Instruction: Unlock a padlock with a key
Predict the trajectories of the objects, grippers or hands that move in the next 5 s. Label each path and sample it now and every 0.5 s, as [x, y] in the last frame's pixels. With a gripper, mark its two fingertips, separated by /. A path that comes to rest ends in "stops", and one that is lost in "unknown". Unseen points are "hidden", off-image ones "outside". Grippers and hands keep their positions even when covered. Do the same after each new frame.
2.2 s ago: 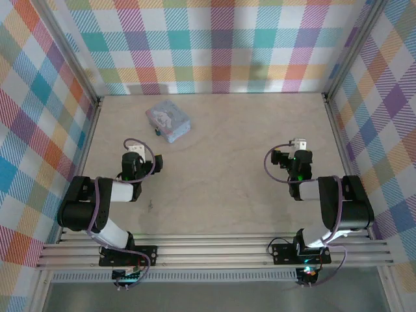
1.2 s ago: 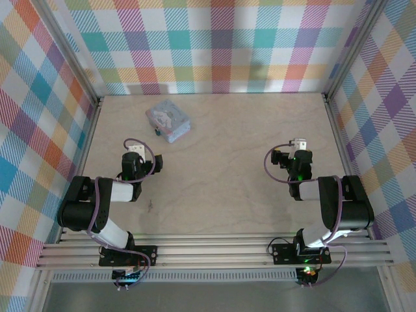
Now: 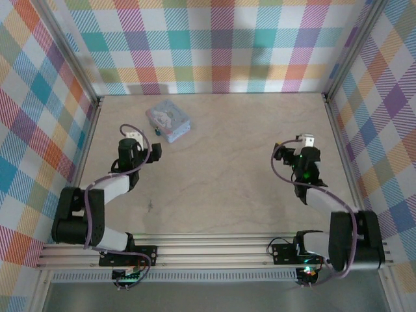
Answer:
light blue tin box: [168, 121] [168, 121] [170, 121] [177, 125] [194, 136] [210, 148] [216, 153] [215, 158] [214, 162] [215, 151] [217, 143]
small teal padlock: [157, 132] [157, 132] [158, 132] [164, 135] [181, 146] [197, 158] [204, 164] [209, 173] [212, 178] [213, 167] [217, 158]
robot's left gripper: [132, 143]/[155, 144] [129, 121]/[150, 116] [149, 115]/[162, 109] [168, 128]/[177, 124] [200, 153]/[209, 149] [193, 131]/[206, 128] [198, 135]/[207, 132] [192, 159]/[200, 156] [183, 162]/[194, 157] [194, 157]/[199, 154] [200, 145]/[207, 141]
robot's right gripper: [283, 142]/[307, 144] [276, 135]/[296, 142] [252, 146]/[270, 151] [250, 147]/[266, 153] [240, 147]/[255, 154] [233, 159]/[244, 164] [226, 157]/[238, 163] [226, 154]/[238, 159] [228, 155]/[243, 161] [227, 152]/[235, 155] [229, 132]/[240, 137]

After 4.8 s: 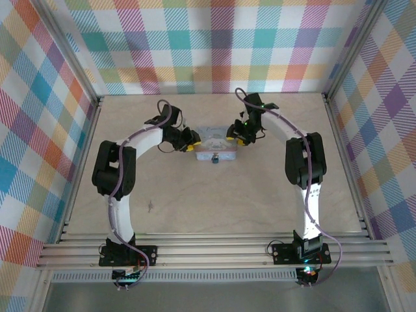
small silver keys: [150, 206] [150, 206] [150, 206] [150, 206] [150, 207] hidden [176, 181] [192, 175] [197, 169] [197, 163] [196, 162]
robot's left gripper: [197, 145]/[202, 142] [195, 147]/[207, 143] [152, 171]/[168, 165] [144, 205]/[155, 199] [148, 207]/[150, 206] [158, 200]/[158, 200] [176, 177]/[176, 177] [192, 173]/[192, 173] [196, 168]/[196, 168] [194, 161]/[194, 161] [195, 164]/[195, 164]
robot's right gripper: [229, 137]/[236, 141] [230, 125]/[243, 131] [238, 142]/[252, 147] [218, 173]/[233, 175] [216, 176]/[231, 178] [216, 177]/[230, 180] [204, 164]/[214, 168] [195, 152]/[202, 157] [192, 156]/[198, 162] [191, 153]/[197, 161] [192, 157]/[195, 161]

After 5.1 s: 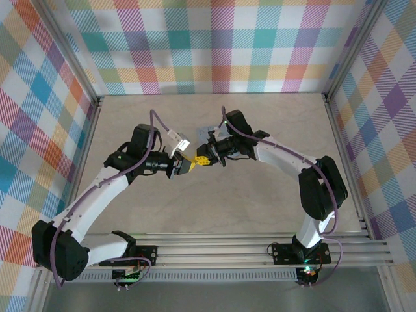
small silver keys: [196, 162] [194, 165] [192, 166] [193, 165] [193, 166] [193, 163] [195, 158] [196, 152] [196, 147] [198, 142] [199, 143]
robot's left gripper: [194, 163]/[194, 164] [191, 167]/[191, 167] [190, 167]/[190, 167] [191, 166]/[191, 166] [192, 167]/[192, 167] [187, 161]/[192, 165] [185, 157]/[189, 156] [193, 152]/[195, 150] [192, 152]/[194, 148] [196, 144]/[197, 140] [198, 138]/[198, 138]
robot's right gripper: [193, 158]/[193, 159] [191, 152]/[191, 152] [193, 148]/[195, 151] [189, 157]/[196, 165] [188, 162]/[189, 162] [190, 157]/[190, 157] [193, 150]/[193, 150] [193, 145]/[193, 145] [194, 139]/[195, 139] [195, 135]/[196, 135] [196, 131]/[198, 133]

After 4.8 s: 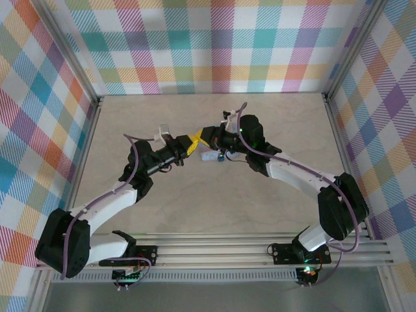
small silver keys: [198, 141] [200, 146] [200, 146] [201, 149] [202, 150] [202, 150] [201, 150] [199, 149] [199, 148] [200, 148] [202, 154]
robot's left gripper: [198, 138]/[198, 138] [199, 143]/[199, 143] [197, 143]/[197, 143] [199, 147]/[199, 147] [199, 147]/[199, 147] [199, 147]/[199, 147] [198, 147]/[198, 147] [197, 147]/[197, 147] [197, 147]/[197, 147] [197, 147]/[198, 147] [189, 147]/[195, 146]
robot's right gripper: [197, 132]/[197, 132] [200, 133]/[205, 139] [211, 130]/[214, 133] [204, 141]/[207, 143] [202, 142]/[203, 143] [201, 142]/[204, 143] [201, 140]/[204, 142] [202, 140]/[204, 142] [201, 140]/[202, 140] [201, 140]/[201, 140] [209, 143]/[210, 143]

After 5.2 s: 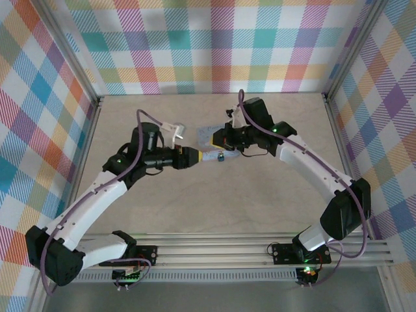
small silver keys: [203, 157] [213, 154] [214, 151] [214, 150] [214, 151] [213, 151] [209, 148] [203, 143] [200, 141] [200, 144] [199, 149]
robot's left gripper: [194, 151]/[201, 154] [205, 149]/[212, 156] [210, 150]/[213, 152] [212, 151]/[212, 151] [212, 152]/[212, 152] [211, 151]/[211, 151] [210, 151]/[210, 151] [199, 139]/[199, 139] [198, 140]/[198, 139] [199, 140]/[199, 140] [197, 143]/[199, 142]
robot's right gripper: [212, 140]/[212, 140] [215, 141]/[215, 141] [216, 139]/[217, 140] [216, 139]/[217, 139] [216, 139]/[217, 139] [214, 138]/[218, 141] [215, 141]/[220, 145] [212, 141]/[219, 142] [199, 152]/[206, 147] [198, 145]/[200, 142] [201, 150]/[201, 150]

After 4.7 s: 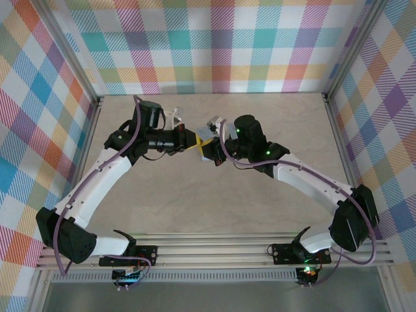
small silver keys: [200, 144] [198, 152] [197, 160] [199, 160] [200, 155] [203, 143] [204, 135] [204, 134] [204, 134] [206, 140] [208, 147]
robot's left gripper: [199, 140]/[199, 140] [188, 139]/[194, 138] [193, 148]/[197, 152] [197, 154]/[199, 158] [199, 152]/[199, 152] [196, 136]/[196, 136] [201, 130]/[201, 130] [201, 129]/[201, 129] [201, 129]/[201, 129] [202, 132]/[202, 132] [195, 134]/[199, 132]
robot's right gripper: [200, 145]/[200, 145] [200, 155]/[200, 155] [199, 164]/[199, 164] [198, 164]/[198, 164] [201, 159]/[205, 155] [211, 138]/[216, 139] [208, 132]/[210, 135] [207, 132]/[209, 134] [206, 132]/[207, 133] [206, 134]/[206, 134] [211, 140]/[211, 140]

